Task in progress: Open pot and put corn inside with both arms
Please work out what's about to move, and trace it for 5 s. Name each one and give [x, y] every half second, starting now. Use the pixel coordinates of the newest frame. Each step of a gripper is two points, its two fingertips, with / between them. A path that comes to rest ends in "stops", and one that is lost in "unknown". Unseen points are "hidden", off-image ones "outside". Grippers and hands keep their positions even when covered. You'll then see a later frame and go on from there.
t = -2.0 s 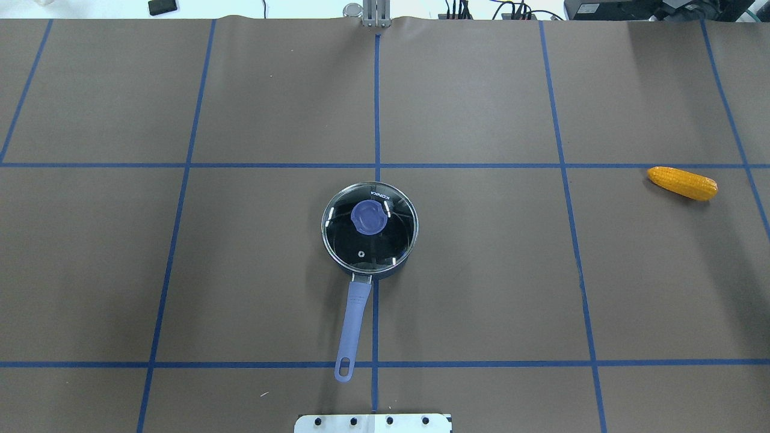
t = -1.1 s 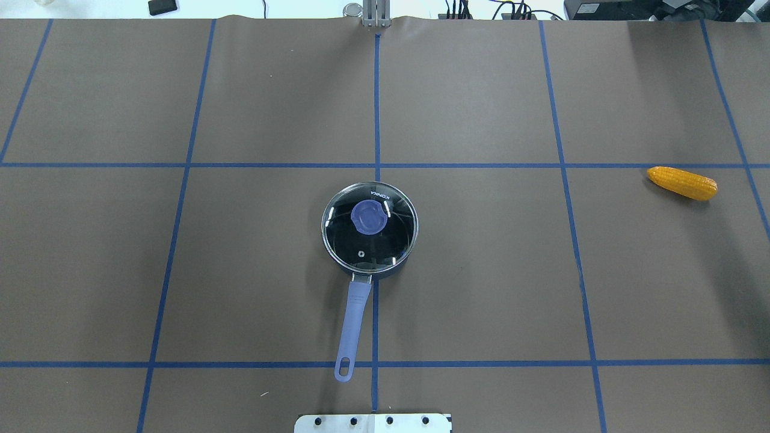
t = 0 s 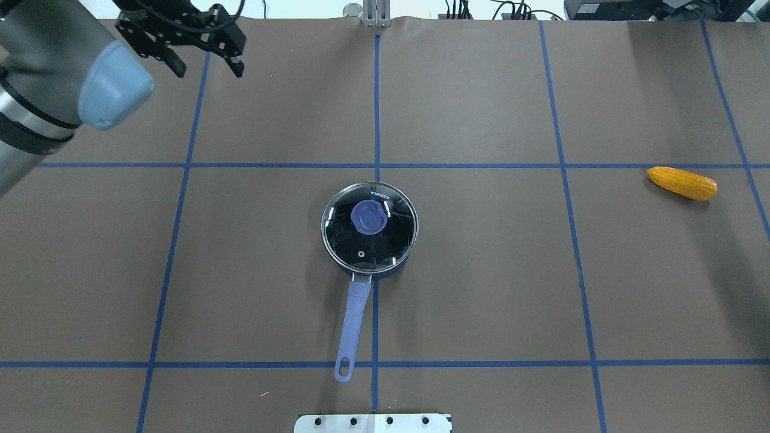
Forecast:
robot's left gripper: [184, 74]/[237, 74] [257, 102]/[311, 104] [292, 129]/[345, 138] [314, 157]/[364, 170] [326, 176]/[375, 190] stops
robot's right gripper: outside outside [740, 140]/outside [707, 140]/[739, 118] [711, 161]/[733, 133] [694, 180]/[711, 151] [676, 197]/[690, 169] [679, 200]/[691, 171] [673, 192]/[685, 164] [677, 191]/[689, 164] [680, 190]/[693, 163]

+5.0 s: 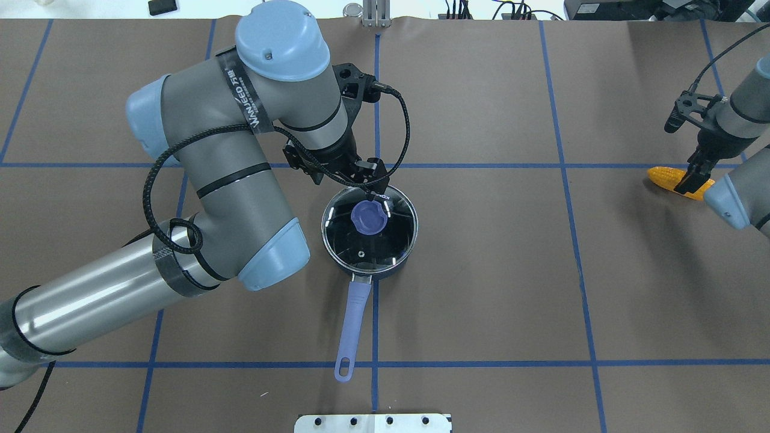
yellow corn cob: [682, 183] [682, 183] [682, 181] [683, 178] [667, 161] [635, 145] [599, 137] [572, 138] [552, 141] [545, 148] [533, 156]
robot's left gripper: [323, 180]/[371, 195] [323, 179]/[371, 195] [322, 179]/[370, 194] [321, 179]/[369, 194] [321, 179]/[369, 194] [324, 188]/[371, 205] [339, 197]/[386, 211] [350, 200]/[396, 213] [347, 202]/[391, 215] [352, 208]/[389, 218] [355, 212]/[387, 221]
robot's right gripper: [680, 190]/[693, 163] [683, 193]/[696, 168] [685, 192]/[694, 172] [686, 187]/[692, 174] [669, 171]/[675, 159] [632, 154]/[641, 144] [590, 147]/[603, 140] [563, 146]/[578, 141] [543, 151]/[558, 147] [536, 158]/[552, 153] [529, 165]/[544, 160]

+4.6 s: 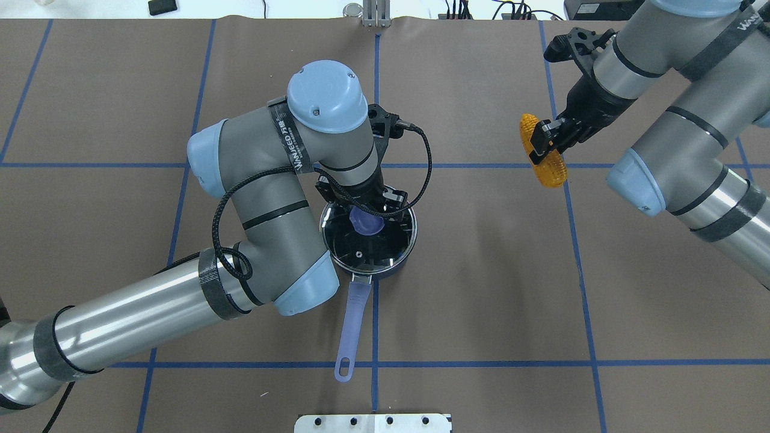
glass lid with blue knob: [368, 227] [365, 226] [362, 225] [356, 218] [312, 180] [248, 158] [195, 150] [154, 157] [121, 188] [123, 193] [125, 194]
yellow corn cob: [543, 150] [529, 158] [516, 166] [505, 173] [457, 184] [419, 202] [394, 214] [380, 222] [374, 237] [378, 236] [383, 231]
robot's left gripper: [353, 210]/[389, 220] [355, 212]/[387, 221] [349, 208]/[381, 218] [340, 194]/[373, 203] [301, 162]/[332, 172] [235, 137]/[264, 148] [167, 127]/[192, 141] [127, 149]/[151, 163] [106, 170]/[129, 184] [111, 176]/[133, 189] [113, 177]/[134, 190]
robot's right gripper: [534, 160]/[550, 155] [526, 168]/[541, 163] [509, 176]/[524, 171] [492, 184]/[508, 180] [450, 193]/[467, 189] [409, 212]/[426, 206] [380, 226]/[397, 219] [371, 232]/[391, 223] [357, 231]/[402, 217] stops

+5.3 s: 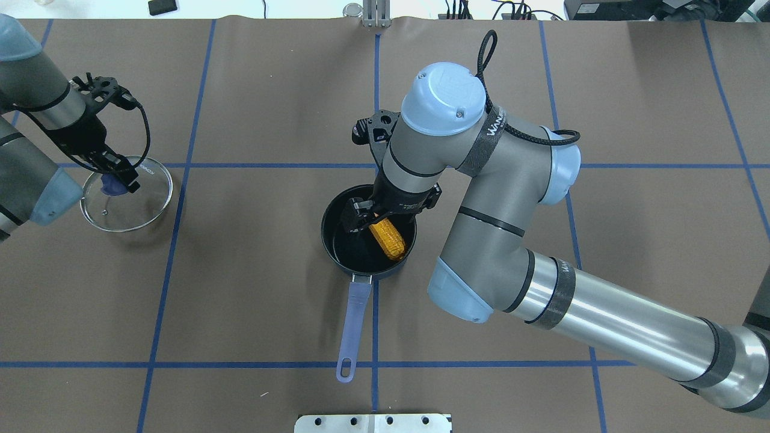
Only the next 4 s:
robot's left gripper: [114, 177]/[135, 189] [110, 171]/[139, 188] [74, 130]/[108, 146] outside outside outside outside outside outside
robot's right gripper: [360, 232]/[406, 218] [360, 234]/[405, 220] [390, 209]/[436, 198] [462, 164]/[508, 157] [558, 132]/[606, 126] [652, 125]/[707, 112] [766, 135]/outside outside outside

